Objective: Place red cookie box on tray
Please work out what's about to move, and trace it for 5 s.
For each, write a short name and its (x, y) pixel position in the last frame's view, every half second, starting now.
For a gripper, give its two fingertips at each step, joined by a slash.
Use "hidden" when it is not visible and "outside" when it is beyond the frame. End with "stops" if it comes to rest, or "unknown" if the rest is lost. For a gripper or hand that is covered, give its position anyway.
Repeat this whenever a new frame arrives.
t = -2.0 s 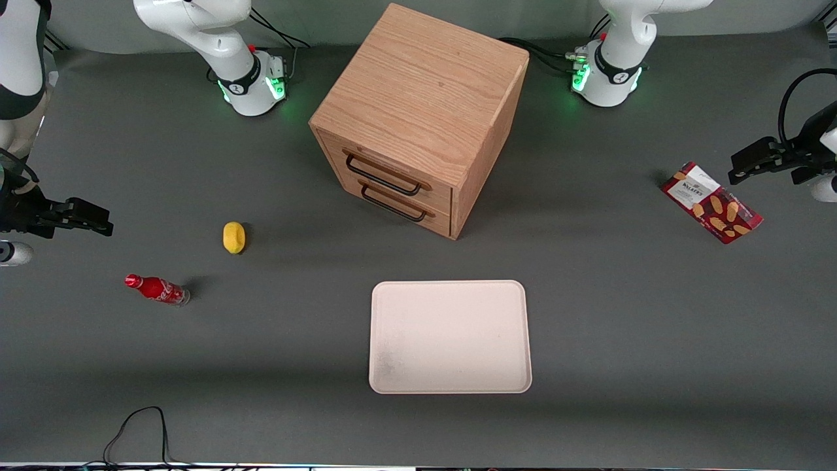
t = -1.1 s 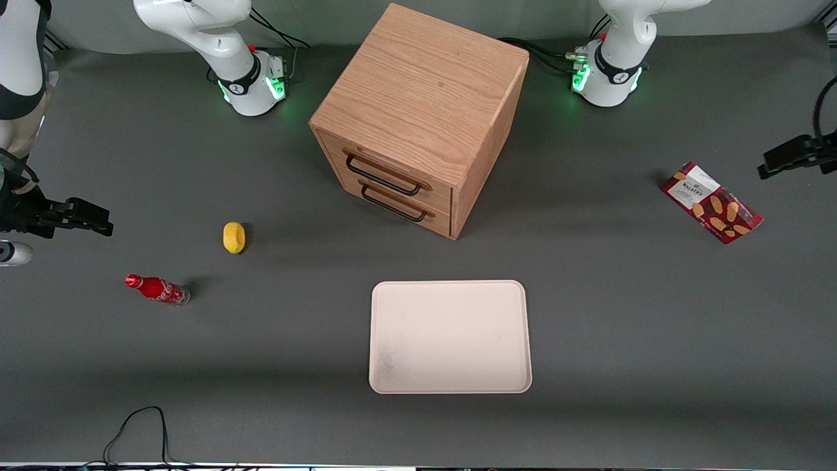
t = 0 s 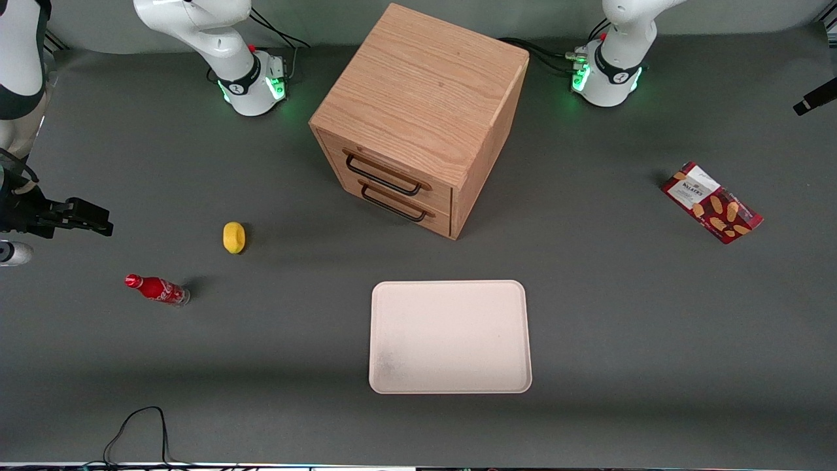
red cookie box: (711, 203) (711, 203) (711, 203) (711, 203) (711, 203) (711, 203) (718, 199) (760, 171) (818, 124) (800, 171) (712, 226)
gripper: (798, 110)/outside (790, 128)/(815, 98) (750, 162)/(770, 135) (727, 192)/(745, 167) (713, 204)/(731, 180) (711, 204)/(725, 185) (718, 196)/(719, 194) (761, 170)/(762, 169) outside outside (714, 221)/(715, 220)

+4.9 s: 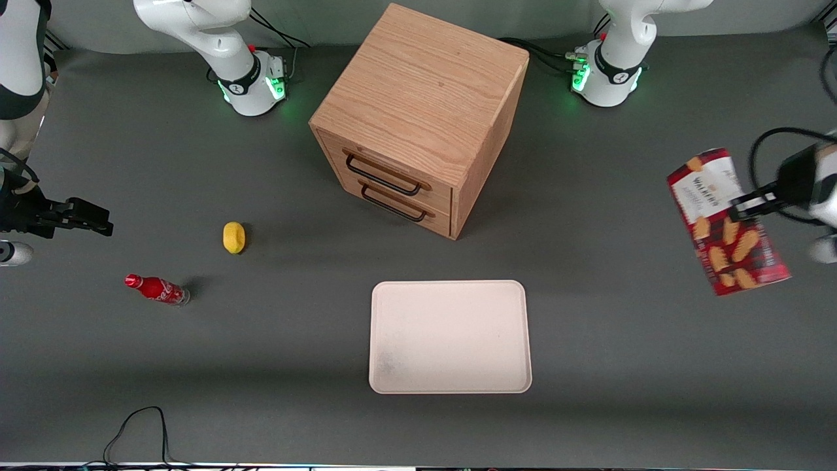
red cookie box: (728, 222) (629, 245) (553, 271) (528, 306) (517, 326) (511, 333) stops
gripper: (730, 216)/(732, 216) (622, 240)/(624, 240) (551, 258)/(552, 258) (529, 299)/(531, 299) (516, 327)/(517, 327) (511, 332)/(512, 332) (510, 331)/(516, 330) (511, 307)/(551, 303) (561, 232)/(616, 223) (666, 185)/(725, 179) (714, 185)/(770, 181)

